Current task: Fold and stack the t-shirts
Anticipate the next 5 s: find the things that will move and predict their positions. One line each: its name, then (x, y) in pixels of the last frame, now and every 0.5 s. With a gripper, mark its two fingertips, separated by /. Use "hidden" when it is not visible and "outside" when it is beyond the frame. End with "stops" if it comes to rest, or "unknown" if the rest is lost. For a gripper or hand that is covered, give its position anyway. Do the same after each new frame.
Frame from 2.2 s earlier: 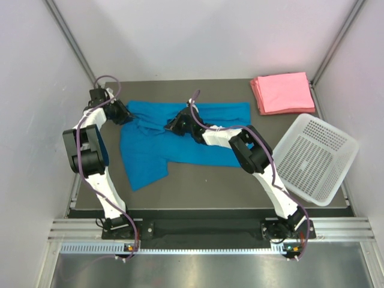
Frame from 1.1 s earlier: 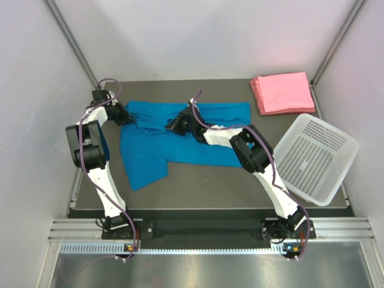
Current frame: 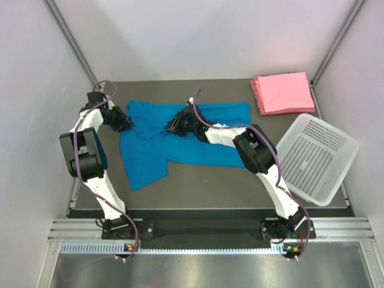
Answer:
robot's left gripper: (132, 128)/(135, 125) (138, 133)/(140, 130) (140, 133)/(140, 132) (131, 128)/(131, 128) (129, 136)/(130, 135) (129, 132)/(133, 129) (133, 142)/(135, 140) (132, 140)/(135, 138) (138, 136)/(141, 133) (142, 133)/(144, 131) (139, 137)/(139, 137)
robot's right gripper: (165, 128)/(167, 130) (167, 132)/(171, 134) (166, 131)/(169, 133) (166, 132)/(166, 132) (166, 137)/(166, 137) (165, 137)/(167, 137) (164, 134)/(167, 135) (165, 133)/(168, 134) (150, 128)/(154, 127) (145, 138)/(151, 136) (148, 137)/(153, 135)

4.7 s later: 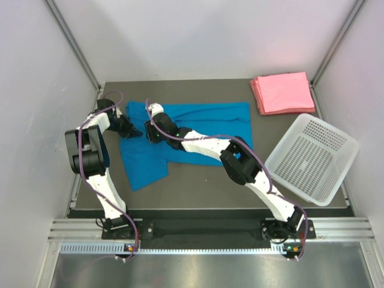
robot's left gripper: (141, 134)/(141, 134) (137, 140)/(137, 140) (126, 143)/(128, 139) (126, 137)/(129, 132) (129, 134)/(132, 130) (133, 130)/(133, 130) (131, 130)/(131, 130) (127, 127)/(129, 123) (124, 106)/(128, 101) (130, 105)/(134, 101) (134, 102)/(134, 102)
robot's right gripper: (146, 136)/(151, 134) (154, 143)/(158, 141) (160, 141)/(165, 139) (171, 133)/(177, 132) (162, 133)/(167, 133) (160, 133)/(164, 134) (161, 135)/(163, 135) (162, 136)/(165, 137) (191, 115)/(198, 116) (232, 109)/(240, 110) (245, 108)/(253, 109)

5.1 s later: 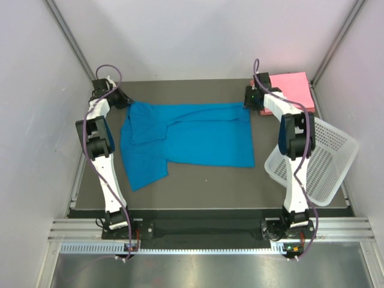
robot's left gripper: (133, 102)/(133, 102) (129, 104)/(129, 104) (125, 105)/(125, 105) (121, 109)/(124, 104) (121, 124)/(125, 120) (132, 139)/(136, 134) (132, 140)/(136, 136) (135, 139)/(135, 139) (130, 137)/(130, 137) (127, 140)/(127, 140) (123, 135)/(125, 133)
robot's right gripper: (245, 108)/(253, 109) (249, 108)/(249, 108) (249, 107)/(249, 107) (246, 104)/(252, 106) (246, 113)/(252, 115) (243, 115)/(248, 117) (242, 119)/(247, 120) stops

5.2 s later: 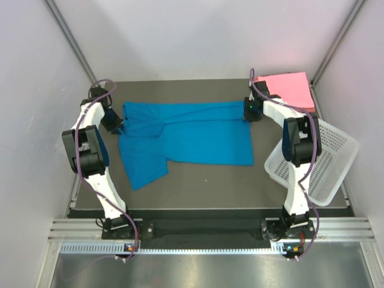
robot's left gripper: (122, 133)/(124, 132) (144, 118)/(146, 117) (133, 121)/(136, 119) (143, 106)/(145, 104) (138, 101)/(139, 99) (137, 97)/(138, 94) (135, 100)/(138, 97) (142, 113)/(144, 110) stops
robot's right gripper: (243, 120)/(248, 121) (243, 116)/(245, 116) (247, 118)/(249, 119) (239, 106)/(242, 107) (243, 105)/(245, 105) (242, 103)/(246, 104) (247, 109)/(251, 110) (247, 115)/(249, 116) (245, 117)/(248, 117) stops

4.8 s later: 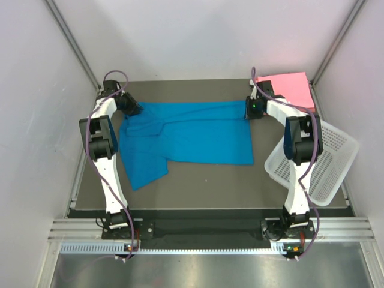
robot's left gripper: (140, 112)/(142, 109) (139, 112)/(142, 109) (136, 115)/(139, 111) (124, 146)/(127, 142) (128, 176)/(131, 169) (132, 188)/(134, 180) (134, 190)/(136, 184) (134, 178)/(134, 178) (130, 154)/(130, 154) (130, 141)/(130, 141) (131, 138)/(131, 138)
robot's right gripper: (245, 118)/(248, 119) (249, 119)/(251, 119) (249, 121)/(255, 121) (228, 140)/(235, 139) (229, 143)/(236, 141) (228, 145)/(235, 143) (229, 144)/(236, 143) (237, 149)/(246, 148) (244, 152)/(253, 150) (242, 156)/(247, 148) (248, 170)/(249, 162)

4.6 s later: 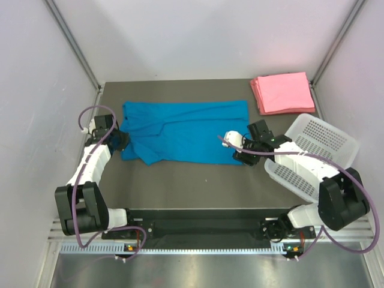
blue t-shirt: (185, 133) (185, 132) (185, 132) (184, 128) (184, 124) stops
robot's left gripper: (129, 140)/(129, 140) (131, 137)/(131, 137) (131, 137)/(131, 137) (126, 124)/(126, 124) (126, 116)/(126, 116) (126, 115)/(126, 115) (125, 115)/(125, 115) (125, 114)/(127, 111) (128, 115)/(131, 111) (126, 135)/(130, 131) (115, 131)/(120, 126)
robot's right gripper: (244, 162)/(247, 153) (249, 168)/(250, 160) (250, 158)/(250, 158) (249, 146)/(249, 146) (250, 135)/(250, 135) (248, 127)/(248, 127) (246, 123)/(246, 122) (247, 121)/(251, 113) (241, 115)/(244, 113) (242, 124)/(244, 123) (247, 125)/(250, 124)

